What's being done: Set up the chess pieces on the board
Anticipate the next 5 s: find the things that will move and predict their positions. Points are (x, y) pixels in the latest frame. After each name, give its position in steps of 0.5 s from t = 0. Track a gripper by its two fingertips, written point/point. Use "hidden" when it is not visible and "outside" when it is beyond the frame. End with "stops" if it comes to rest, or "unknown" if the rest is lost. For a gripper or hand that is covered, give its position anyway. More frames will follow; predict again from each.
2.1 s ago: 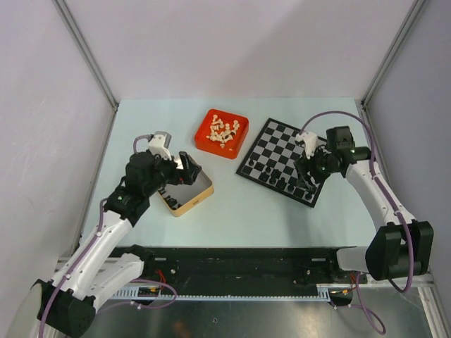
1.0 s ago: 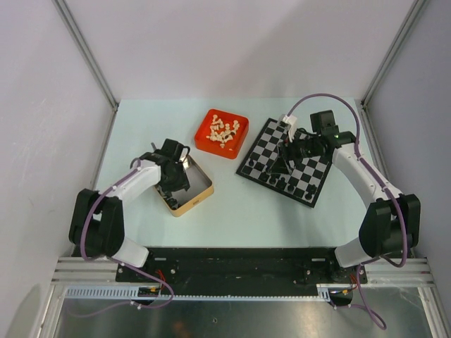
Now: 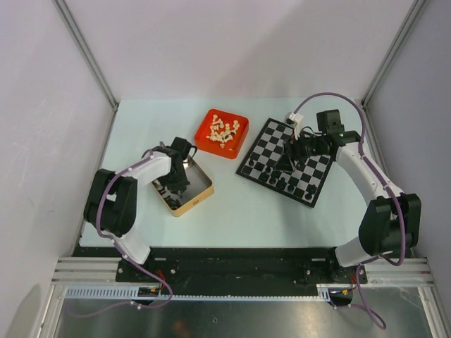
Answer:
black chess pawn: (168, 198) (168, 198) (168, 198) (168, 198) (168, 198) (168, 198) (170, 195) (183, 181) (185, 184) stops
robot's left gripper: (179, 194)/(180, 193) (169, 190)/(177, 188) (164, 193)/(172, 194) (164, 192)/(169, 193) (166, 195)/(171, 197) (168, 196)/(172, 198) (173, 190)/(173, 190) (187, 176)/(188, 176) (184, 179)/(191, 180) (181, 183)/(188, 184) (179, 184)/(186, 185)

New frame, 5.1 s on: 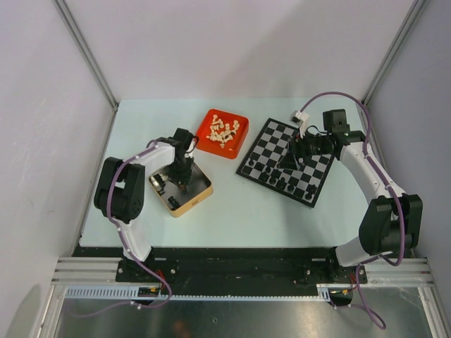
black chess pawn: (183, 186) (182, 186) (210, 172) (236, 161) (243, 159) (244, 158) (246, 158) (260, 159) (286, 172) (307, 176) (304, 178)
robot's left gripper: (178, 185)/(186, 186) (180, 185)/(184, 186) (195, 168)/(198, 170) (238, 160)/(241, 163) (243, 162)/(246, 165) (243, 162)/(246, 165) (243, 162)/(246, 165) (208, 151)/(228, 164) (186, 160)/(208, 166) (186, 161)/(208, 167) (186, 164)/(208, 170)
robot's right gripper: (278, 165)/(284, 157) (278, 165)/(284, 157) (259, 169)/(263, 159) (245, 157)/(248, 157) (243, 155)/(245, 156) (243, 155)/(243, 156) (242, 157)/(242, 157) (258, 157)/(259, 156) (294, 172)/(295, 171) (303, 172)/(304, 172) (302, 177)/(304, 176)

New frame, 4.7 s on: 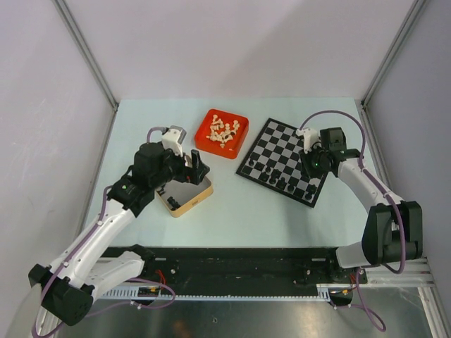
robot's left gripper: (186, 161)/(208, 168) (186, 164)/(208, 170) (186, 165)/(208, 171) (187, 166)/(208, 172) (186, 166)/(208, 172) (186, 166)/(208, 172) (186, 166)/(208, 172) (186, 167)/(208, 173) (186, 164)/(208, 170) (183, 145)/(205, 149) (177, 143)/(200, 147)
robot's right gripper: (303, 173)/(304, 172) (301, 178)/(303, 177) (300, 179)/(302, 178) (300, 180)/(302, 179) (302, 181)/(303, 180) (303, 182)/(304, 181) (302, 181)/(304, 180) (301, 182)/(305, 180) (301, 173)/(316, 165) (308, 144)/(329, 134) (310, 130)/(327, 127)

